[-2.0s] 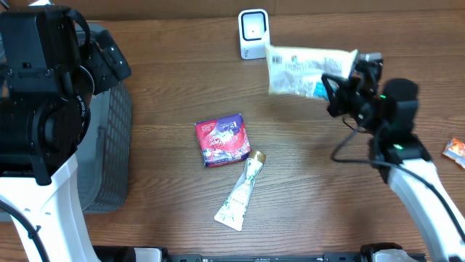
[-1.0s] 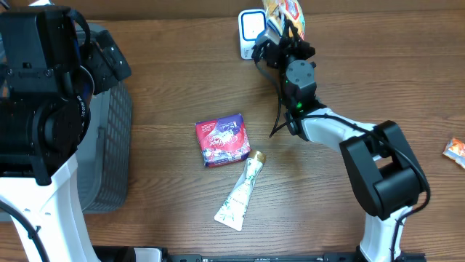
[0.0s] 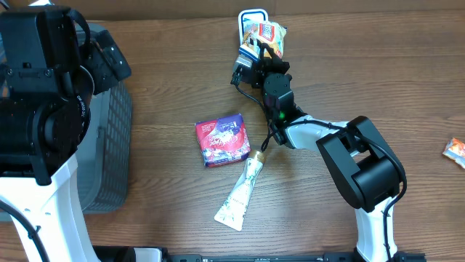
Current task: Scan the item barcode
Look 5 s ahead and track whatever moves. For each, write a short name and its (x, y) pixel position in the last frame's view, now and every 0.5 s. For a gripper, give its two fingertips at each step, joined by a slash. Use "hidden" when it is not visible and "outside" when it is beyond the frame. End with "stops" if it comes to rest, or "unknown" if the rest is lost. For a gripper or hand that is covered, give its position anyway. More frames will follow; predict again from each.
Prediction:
colourful snack bag: (263, 40) (275, 26) (391, 31) hidden hidden (461, 133) stops
white tube with gold cap: (240, 192) (240, 192) (240, 192) (240, 192) (240, 192) (240, 192) (240, 192) (240, 192) (240, 194) (238, 183) (235, 160)
pink and purple packet: (222, 140) (222, 140) (222, 140) (222, 140) (222, 140) (222, 140) (222, 140) (222, 140) (220, 139) (214, 139) (211, 139)
robot's right gripper: (266, 47)/(266, 46) (281, 36)/(281, 36) (391, 42)/(392, 42) outside (462, 114)/outside (337, 82)/(368, 95) (249, 168)/(284, 171) (242, 170)/(267, 176) (251, 174)/(254, 175) (239, 175)/(241, 175) (242, 146)/(242, 146)

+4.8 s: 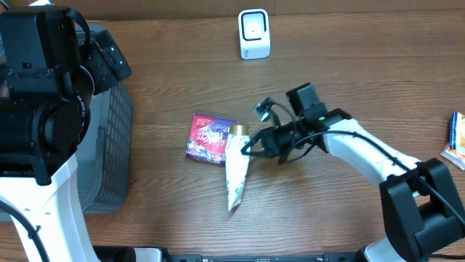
white tube with gold cap: (237, 163) (232, 156) (242, 146) (246, 136) stops
robot's right gripper: (243, 151)/(244, 151) (238, 148)/(238, 148) (264, 130)/(263, 127) (268, 131)/(268, 118) (235, 146)/(255, 141) (235, 148)/(261, 140) (238, 152)/(267, 144) (242, 142)/(272, 135) (242, 149)/(265, 146) (235, 154)/(253, 150) (244, 153)/(245, 152)

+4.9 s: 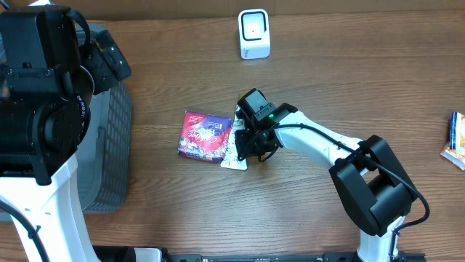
white tube with gold cap: (238, 135) (273, 139) (308, 143) (318, 145) (314, 146) (314, 146) (314, 146) (306, 146) (297, 146) (291, 146) (291, 146)
robot's right gripper: (242, 153)/(244, 152) (290, 143)/(290, 143) (331, 145)/(331, 145) (295, 161)/(296, 161) (277, 152)/(277, 152) (335, 129)/(335, 129) (328, 143)/(328, 143) (321, 146)/(321, 146) (295, 133)/(298, 134) (279, 112)/(279, 112) (298, 111)/(304, 115)

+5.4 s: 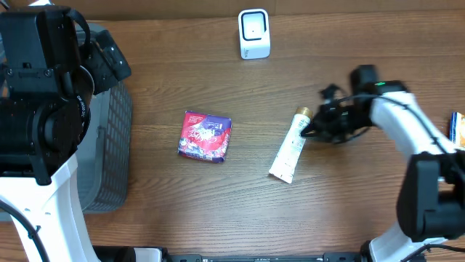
white tube with gold cap: (291, 146) (300, 145) (312, 141) (312, 141) (312, 141) (312, 141) (312, 142) (311, 142) (310, 143) stops
robot's left gripper: (59, 76)/(110, 50) (59, 76)/(110, 50) (59, 76)/(110, 50) (59, 76)/(110, 50) (59, 76)/(110, 50) (59, 76)/(110, 50) (59, 76)/(110, 50) (59, 76)/(110, 50) (59, 76)/(110, 50) (59, 76)/(110, 50) (132, 44)/(176, 26)
robot's right gripper: (301, 136)/(301, 136) (284, 158)/(284, 158) (301, 172)/(310, 173) (290, 151)/(321, 146) (287, 152)/(321, 142) (307, 121)/(338, 121) (312, 129)/(333, 136) (307, 140)/(323, 146) (307, 140)/(322, 145) (324, 141)/(324, 141) (345, 139)/(345, 139)

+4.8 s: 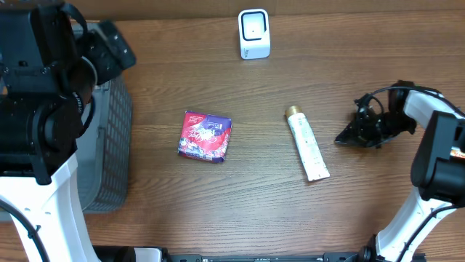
white tube with gold cap: (307, 144) (307, 144) (307, 144) (307, 144) (307, 144) (307, 144) (307, 144) (304, 144) (289, 141) (287, 140) (294, 143)
robot's left gripper: (71, 61)/(119, 34) (232, 69)/(257, 63) (309, 87)/(310, 87) (321, 95)/(321, 95) (299, 110)/(299, 110) (298, 112)/(298, 112) (297, 113)/(297, 113) (286, 127)/(287, 127) (286, 128)/(286, 128) (275, 130)/(275, 130) (288, 141)/(288, 141)
robot's right gripper: (337, 141)/(337, 141) (347, 139)/(347, 139) (347, 139)/(347, 139) (346, 140)/(346, 140) (337, 140)/(338, 140) (328, 138)/(335, 143) (318, 143)/(323, 147) (305, 146)/(310, 150) (301, 148)/(306, 150) (318, 139)/(318, 139) (320, 122)/(320, 122)

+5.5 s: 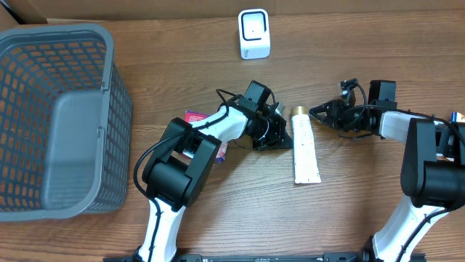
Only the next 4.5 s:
white tube with gold cap: (305, 146) (305, 146) (306, 146) (306, 146) (306, 146) (306, 146) (305, 146) (304, 145) (304, 145) (318, 148)
pink and purple packet: (205, 137) (194, 138) stops
robot's left gripper: (292, 145)/(292, 145) (258, 130)/(258, 130) (292, 93)/(292, 93) (309, 109)/(309, 109) (306, 116)/(306, 116) (306, 120)/(306, 120) (305, 121)/(305, 121) (304, 121)/(304, 121) (285, 102)/(285, 102) (279, 85)/(279, 85)
robot's right gripper: (310, 112)/(312, 113) (330, 116)/(330, 117) (332, 143)/(336, 147) (331, 151)/(333, 153) (312, 144)/(325, 153) (302, 147)/(316, 153) (298, 146)/(311, 147) (304, 147)/(306, 147) (305, 146)/(307, 146) (318, 147)/(320, 147)

